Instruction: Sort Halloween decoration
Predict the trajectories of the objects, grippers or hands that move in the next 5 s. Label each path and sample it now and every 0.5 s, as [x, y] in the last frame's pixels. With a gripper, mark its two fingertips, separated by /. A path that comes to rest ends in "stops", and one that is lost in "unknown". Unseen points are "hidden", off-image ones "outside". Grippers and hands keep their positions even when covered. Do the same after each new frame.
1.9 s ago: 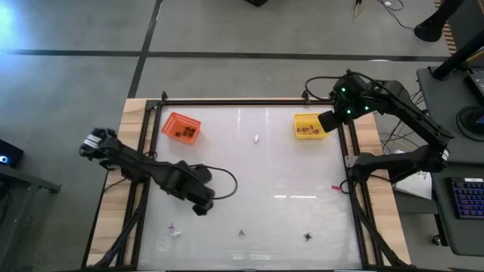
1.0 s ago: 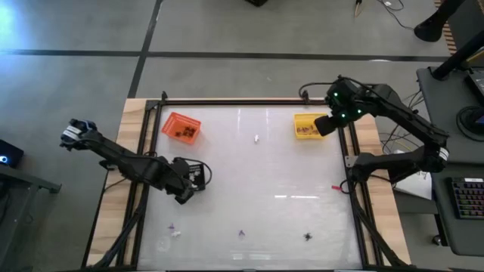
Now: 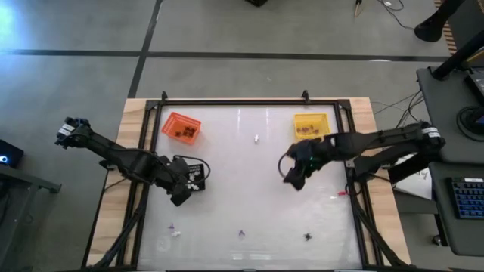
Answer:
robot's left gripper: [182, 182]/[184, 186] [182, 184]/[184, 187] [181, 184]/[184, 188] [181, 184]/[184, 188] [182, 184]/[184, 188] [182, 184]/[184, 188] [182, 185]/[184, 188] [182, 185]/[184, 188] [182, 184]/[184, 187] [181, 180]/[183, 184] [181, 164]/[183, 167]
robot's right gripper: [284, 180]/[286, 177] [267, 207]/[269, 203] [252, 229]/[253, 224] [248, 232]/[250, 226] [242, 236]/[244, 230] [242, 234]/[243, 229] [243, 231]/[245, 227] [246, 227]/[246, 227] [243, 223]/[243, 223] [235, 208]/[235, 208] [225, 181]/[225, 181]

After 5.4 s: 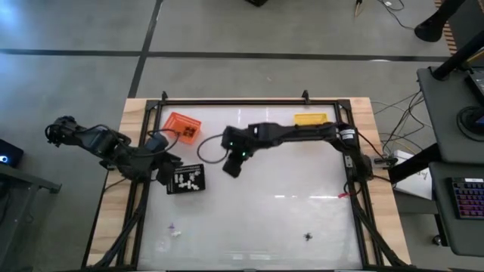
robot's right gripper: [228, 163]/[228, 163] [257, 139]/[257, 139] [283, 125]/[283, 125] [308, 125]/[308, 125] [310, 123]/[310, 122] [309, 122]/[310, 122] [302, 125]/[303, 125] [296, 133]/[297, 132] stops

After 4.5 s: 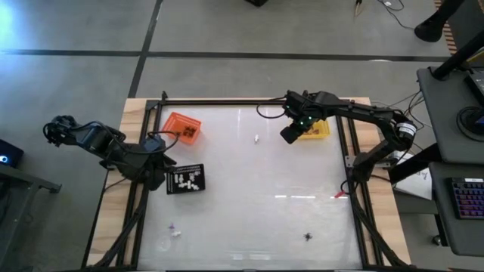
robot's right gripper: [294, 133]/[295, 132] [294, 133]/[295, 132] [293, 132]/[294, 132] [289, 131]/[290, 131] [289, 132]/[290, 131] [290, 134]/[291, 133] [291, 135]/[294, 133] [288, 133]/[292, 131] [281, 130]/[285, 128] [291, 155]/[293, 153] [297, 181]/[299, 178]

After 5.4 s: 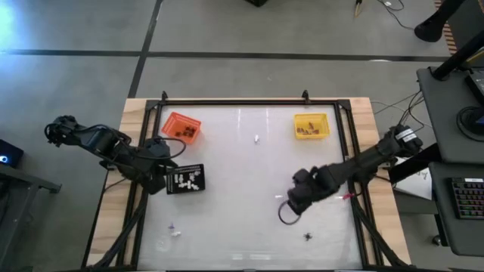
black toy spider: [308, 236] hidden hidden hidden hidden hidden hidden hidden hidden hidden [195, 125]
robot's left gripper: [177, 167]/[178, 171] [177, 167]/[177, 171] [177, 167]/[177, 171] [177, 167]/[177, 171] [178, 162]/[179, 167] [179, 148]/[180, 152] [175, 141]/[178, 144] [177, 139]/[179, 143] [174, 133]/[177, 136] stops
robot's right gripper: [303, 199]/[309, 195] [305, 225]/[312, 221] [305, 237]/[311, 233] [306, 239]/[311, 236] [299, 233]/[299, 233] [269, 204]/[269, 204] [246, 172]/[246, 172] [231, 153]/[231, 153] [223, 144]/[224, 144] [207, 135]/[207, 135] [196, 126]/[196, 126]

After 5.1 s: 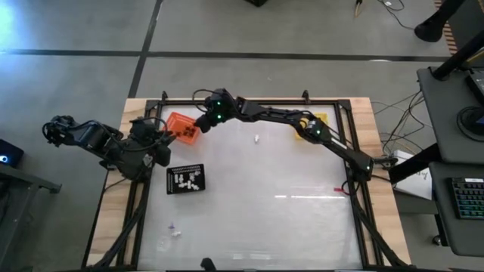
black toy spider: [195, 125] [195, 123] [194, 120] [192, 120] [199, 144] [216, 166] [216, 166] [216, 166] [216, 166] hidden hidden
robot's left gripper: [173, 133]/[176, 136] [173, 133]/[176, 136] [173, 133]/[176, 136] [173, 133]/[176, 136] [173, 133]/[176, 136] [173, 133]/[176, 136] [175, 144]/[178, 146] [180, 145]/[183, 148] [192, 143]/[194, 146] [206, 153]/[208, 156] [212, 160]/[215, 163]
robot's right gripper: [195, 124]/[195, 124] [195, 122]/[195, 122] [193, 119]/[193, 119] [191, 119]/[192, 118] [189, 129]/[190, 127] [199, 138]/[200, 136] [219, 136]/[220, 133] [233, 112]/[234, 109] [244, 101]/[246, 98] [250, 106]/[252, 103] [251, 107]/[253, 104]

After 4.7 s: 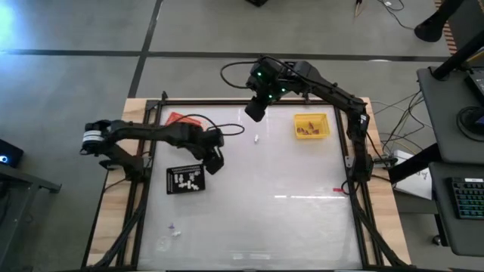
robot's left gripper: [208, 157]/[211, 160] [213, 162]/[216, 165] [213, 164]/[215, 167] [215, 167]/[217, 170] [215, 168]/[215, 168] [218, 159]/[218, 159] [210, 152]/[210, 152] [222, 150]/[224, 153] [222, 154]/[224, 158] [221, 157]/[223, 160] [219, 146]/[219, 147]
robot's right gripper: [251, 107]/[253, 104] [251, 107]/[253, 104] [251, 107]/[253, 104] [251, 107]/[253, 104] [251, 107]/[253, 104] [252, 108]/[254, 105] [255, 110]/[257, 107] [259, 112]/[261, 109] stops

